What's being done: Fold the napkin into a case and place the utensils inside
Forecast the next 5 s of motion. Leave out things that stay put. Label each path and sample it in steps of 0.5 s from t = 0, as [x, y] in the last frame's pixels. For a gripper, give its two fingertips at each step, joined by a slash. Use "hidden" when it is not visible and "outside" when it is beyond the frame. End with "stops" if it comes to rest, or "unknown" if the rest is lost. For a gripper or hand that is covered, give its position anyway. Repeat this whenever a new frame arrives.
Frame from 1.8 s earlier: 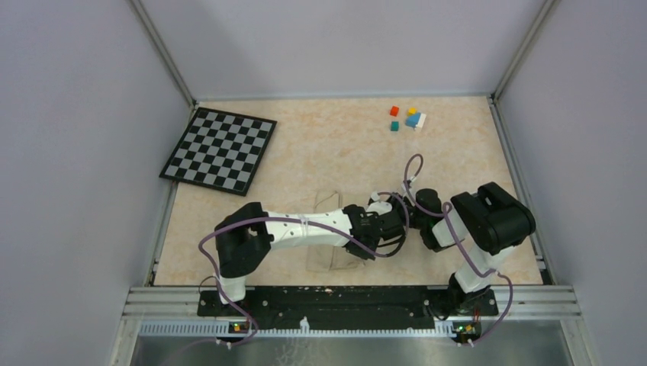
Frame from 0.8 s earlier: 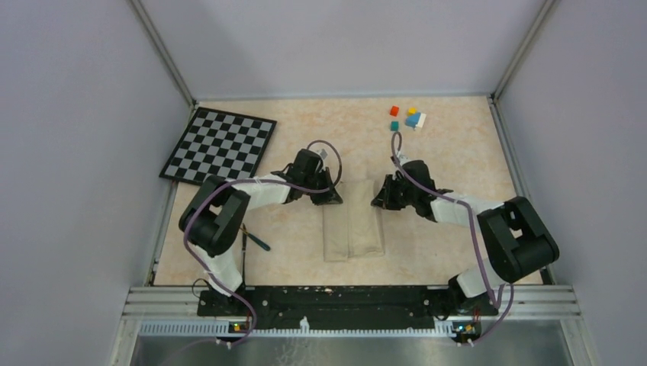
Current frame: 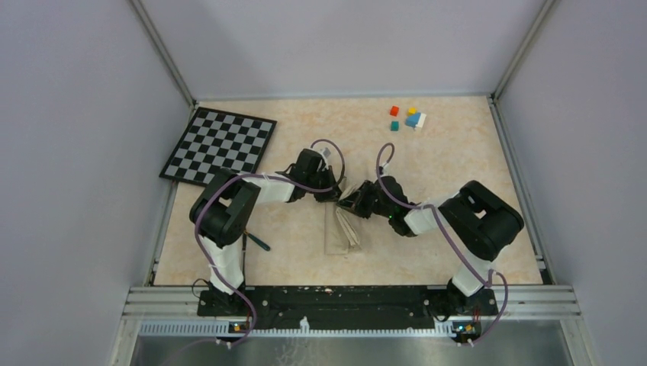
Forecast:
robot's left gripper: [345, 198]/[345, 198] [327, 190]/[336, 188] [324, 217]/[326, 217] [326, 217]/[326, 217] [320, 216]/[325, 215] [318, 218]/[332, 217] [325, 222]/[327, 222] [326, 222]/[327, 222] [325, 222]/[328, 222] [317, 195]/[321, 194] [333, 189]/[333, 189]
robot's right gripper: [337, 203]/[338, 203] [338, 200]/[338, 200] [334, 197]/[334, 197] [328, 201]/[328, 201] [327, 202]/[327, 202] [327, 201]/[327, 201] [322, 199]/[328, 203] [333, 187]/[343, 191] [319, 183]/[326, 187] [326, 183]/[333, 189] [325, 223]/[327, 224]

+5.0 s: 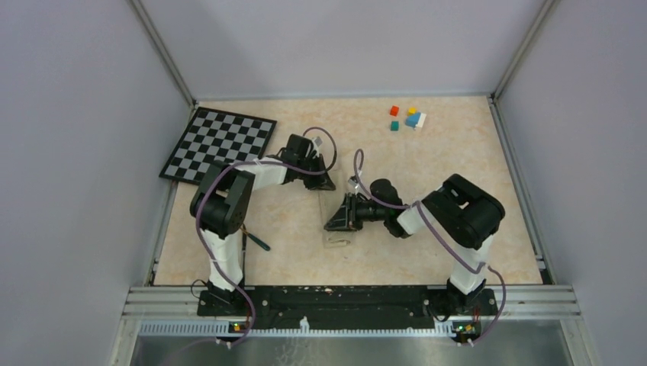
beige cloth napkin: [336, 210] [338, 206] [345, 220] [352, 230] [355, 233] stops
robot's left gripper: [334, 188]/[334, 188] [333, 183]/[337, 182] [311, 166]/[325, 164] [295, 196]/[310, 193] [284, 195]/[301, 191] [284, 196]/[300, 192] [284, 197]/[300, 193] [291, 207]/[309, 203] [324, 205]/[333, 206] [328, 201]/[334, 203] [330, 202]/[337, 205]
robot's right gripper: [325, 226]/[327, 227] [329, 232]/[333, 233] [333, 235]/[337, 235] [343, 229]/[356, 225] [322, 203]/[335, 197] [326, 206]/[335, 201] [330, 205]/[333, 204] [335, 201]/[335, 201] [343, 202]/[343, 202] stops

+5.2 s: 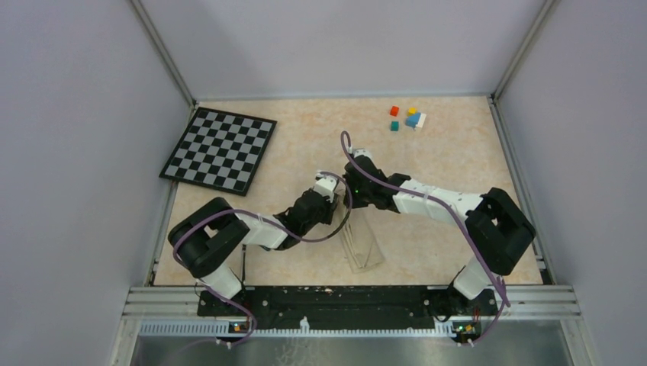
robot's right gripper: [346, 201]/[346, 201] [345, 202]/[345, 202] [345, 203]/[346, 203] [342, 212]/[342, 211] [340, 204]/[341, 204] [343, 207]/[343, 207] [334, 205]/[336, 205] [334, 209]/[341, 208] [328, 205]/[331, 205] [330, 197]/[332, 198] [326, 196]/[334, 198]

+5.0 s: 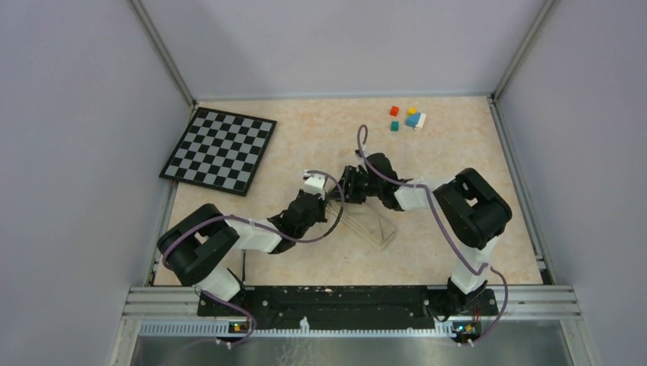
robot's left gripper: [326, 200]/[326, 200] [325, 200]/[325, 200] [324, 200]/[324, 200] [322, 199]/[322, 199] [323, 197]/[323, 197] [323, 197]/[323, 197] [323, 196]/[323, 196] [322, 197]/[322, 197] [307, 192]/[317, 192] [313, 207]/[315, 206] [311, 204]/[319, 203]
robot's right gripper: [328, 196]/[335, 198] [330, 191]/[333, 192] [324, 198]/[325, 199] [323, 194]/[327, 196] [329, 196]/[329, 196] [326, 200]/[326, 200] [327, 192]/[328, 192] [319, 196]/[320, 196] stops

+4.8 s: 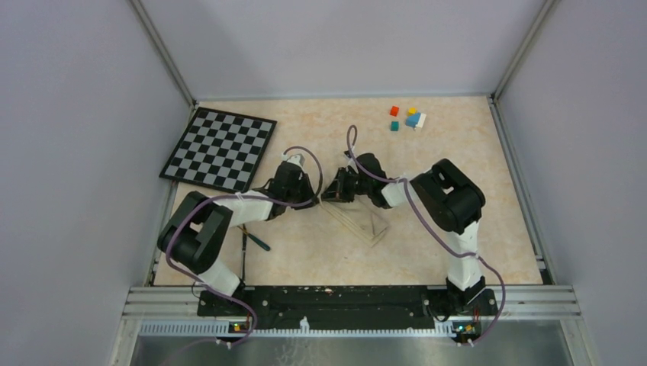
beige cloth napkin: [356, 216] [357, 216] [357, 214] [353, 214] [346, 219] stops
robot's left gripper: [316, 201]/[319, 201] [309, 205]/[317, 204] [315, 202]/[322, 201] [313, 197]/[318, 197] [323, 192]/[328, 191] [300, 191]/[311, 189] [319, 228]/[323, 225] [330, 235]/[333, 233] [335, 232]/[335, 232] [336, 231]/[336, 231] [324, 229]/[325, 228]
robot's right gripper: [319, 198]/[319, 198] [327, 188]/[327, 188] [318, 195]/[318, 195] [336, 194]/[336, 194] [332, 212]/[332, 212] [332, 207]/[342, 205] [335, 222]/[346, 213] [339, 231]/[348, 223] [341, 225]/[342, 225] [332, 226]/[332, 226] [334, 227]/[334, 226]

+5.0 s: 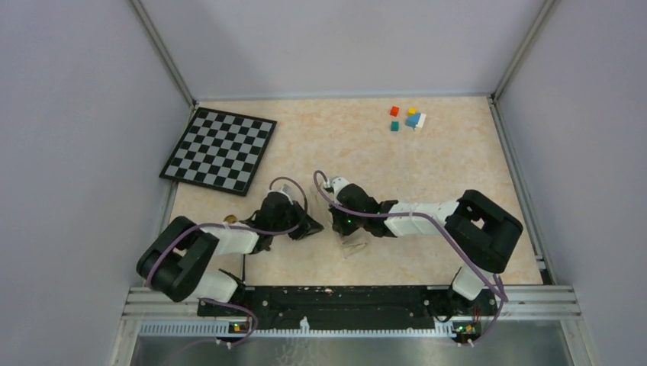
beige cloth napkin: [341, 219] [341, 219] [339, 215] [339, 212] [328, 217] [313, 225] [324, 225] [337, 225] [341, 222] [342, 212] [340, 208]
robot's left gripper: [321, 227]/[322, 226] [325, 191]/[325, 191] [329, 193]/[329, 193] [329, 193]/[329, 193] [312, 185]/[320, 182] [268, 157]/[282, 155] [277, 177]/[289, 175] [304, 195]/[314, 193] [325, 199]/[330, 198] [325, 185]/[334, 183] [331, 170]/[338, 168]
robot's right gripper: [334, 226]/[334, 226] [333, 227]/[334, 226] [333, 234]/[346, 223] [328, 223]/[341, 212] [338, 213]/[339, 213] [311, 224]/[311, 224] [322, 229]/[322, 229] [358, 212]/[364, 216] [354, 242]/[357, 241] [365, 233]/[370, 232] [356, 231]/[361, 230]

